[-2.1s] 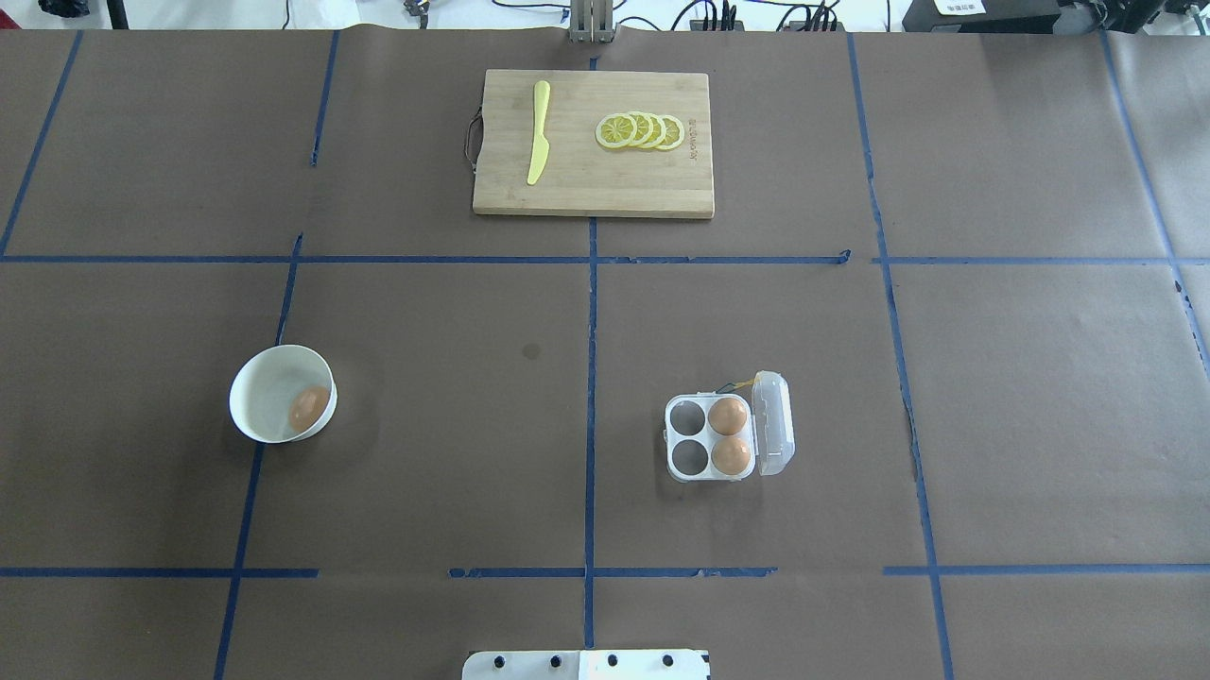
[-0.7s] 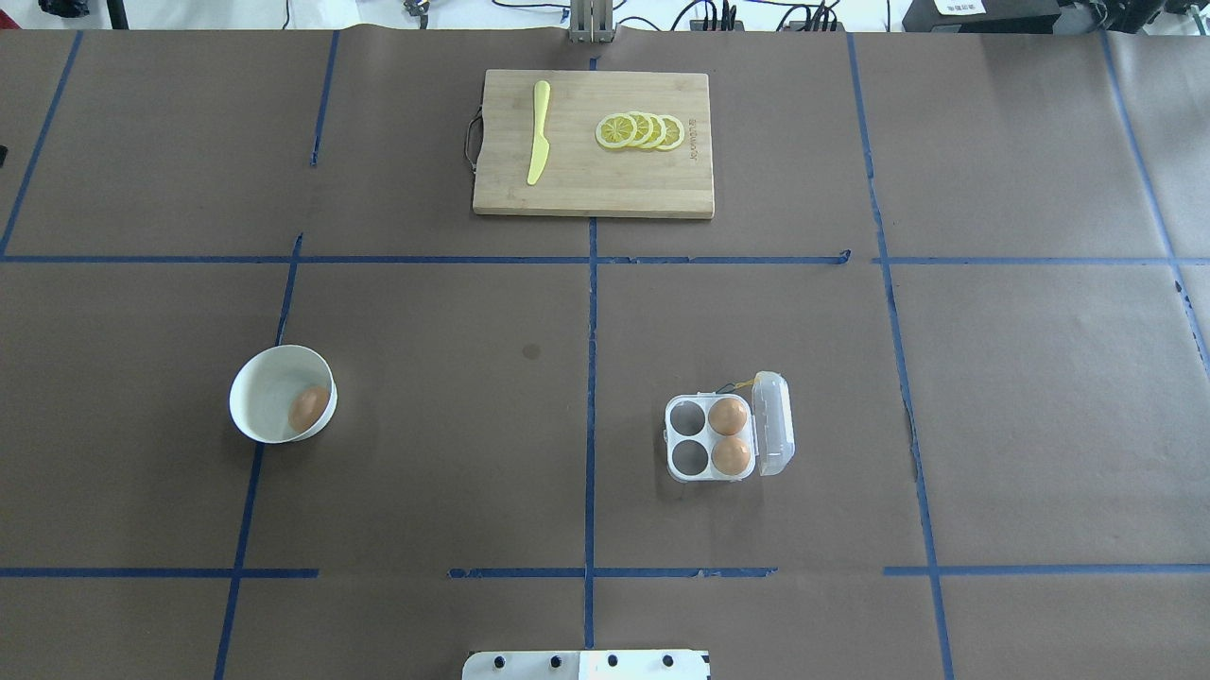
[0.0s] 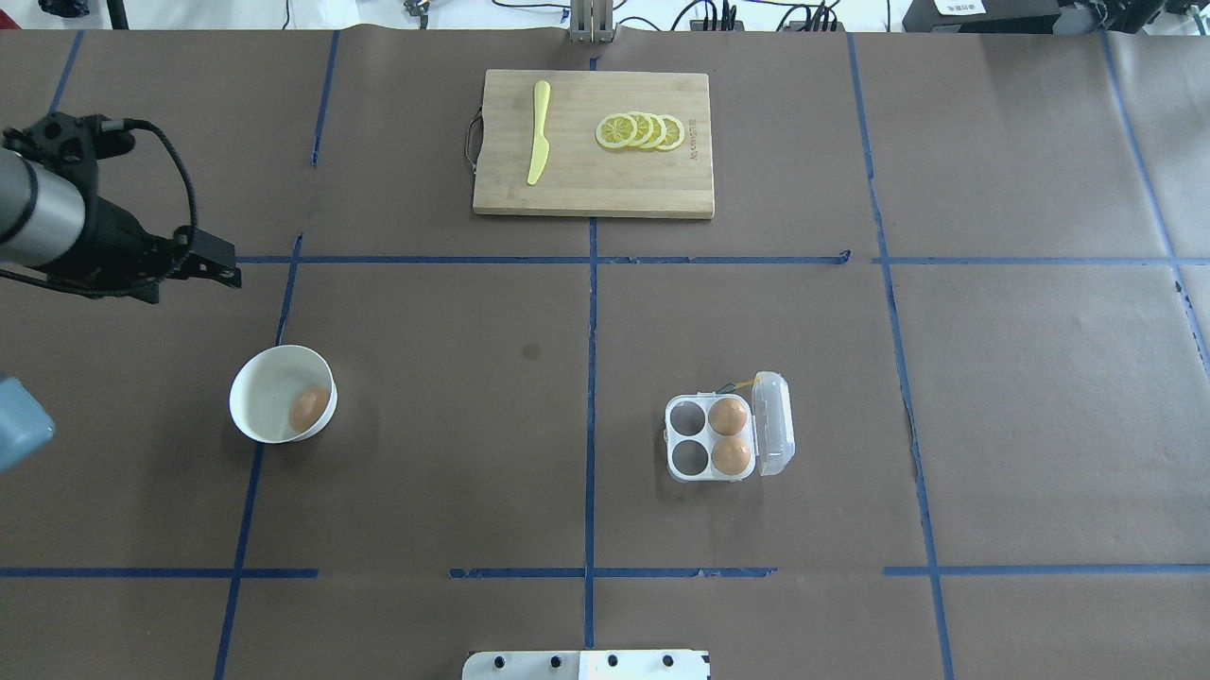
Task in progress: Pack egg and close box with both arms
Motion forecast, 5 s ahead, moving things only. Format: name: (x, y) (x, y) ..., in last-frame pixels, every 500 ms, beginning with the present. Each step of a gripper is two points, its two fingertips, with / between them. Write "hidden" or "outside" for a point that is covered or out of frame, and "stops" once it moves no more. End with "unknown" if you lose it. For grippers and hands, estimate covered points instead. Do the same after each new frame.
brown egg: (308, 406) (308, 406) (308, 406) (308, 406) (306, 409) (302, 415) (300, 418) (299, 419) (297, 417) (283, 394) (331, 377)
robot's left gripper: (158, 291)/(234, 279) (224, 349)/(296, 329) (246, 382)/(312, 368) (256, 392)/(318, 379) (263, 405)/(323, 394) (268, 418)/(328, 408) (269, 420)/(325, 410) (274, 420)/(321, 412) (273, 419)/(320, 411) (262, 398)/(310, 389) (273, 354)/(324, 341)

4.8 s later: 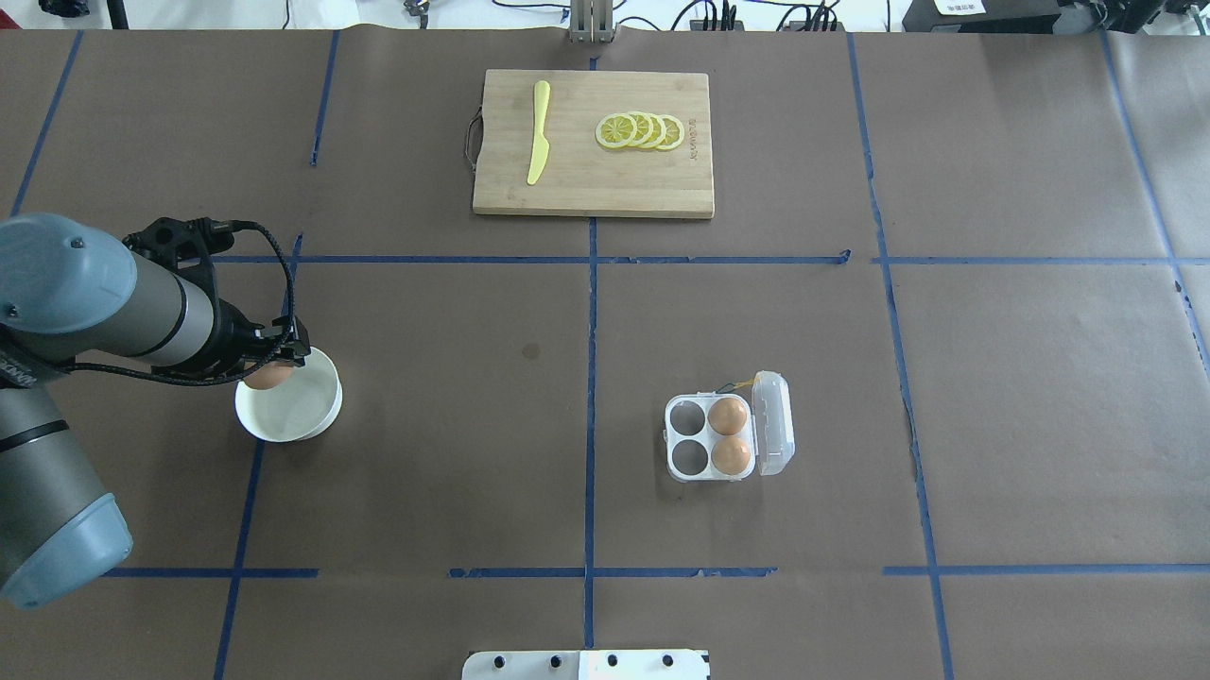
brown egg: (270, 370) (424, 388) (578, 405) (680, 431) (698, 439) (700, 439) (695, 447) stops
robot's left gripper: (251, 371)/(301, 359) (378, 323)/(425, 303) (577, 380)/(617, 354) (667, 434)/(707, 412) (683, 439)/(723, 418) (680, 437)/(721, 417) (668, 430)/(730, 401) (647, 386)/(713, 355) (558, 316)/(634, 294) (376, 200)/(461, 187) (219, 99)/(312, 98)
robot's right gripper: outside outside outside outside outside outside outside outside (1110, 230)/(1179, 250) (935, 308)/(992, 328) (833, 423)/(838, 424)

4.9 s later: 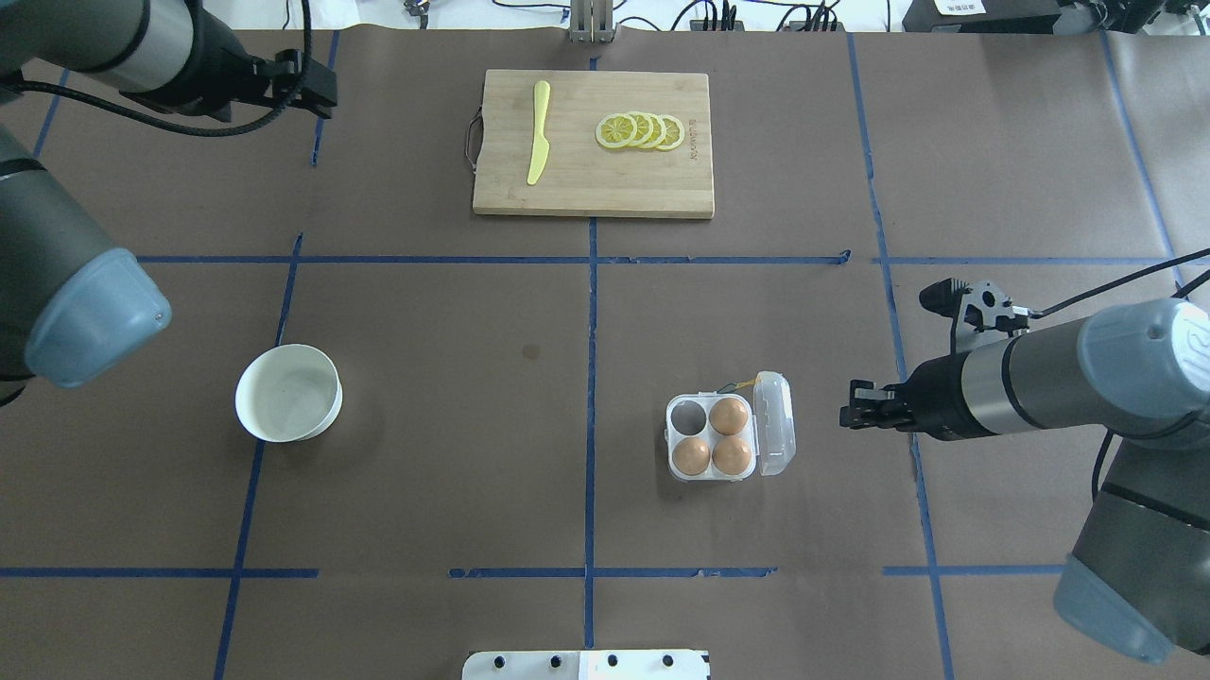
robot's left gripper: (233, 110)/(325, 108) (179, 65)/(276, 67) (162, 71)/(258, 78) (114, 121)/(205, 143) (6, 138)/(96, 171) outside outside outside outside outside outside
robot's right gripper: (840, 414)/(853, 418) (746, 438)/(746, 438) (635, 413)/(635, 413) (583, 383)/(615, 388) (660, 298)/(739, 309) (847, 250)/(925, 230) (1122, 239)/(1190, 205) outside outside outside outside

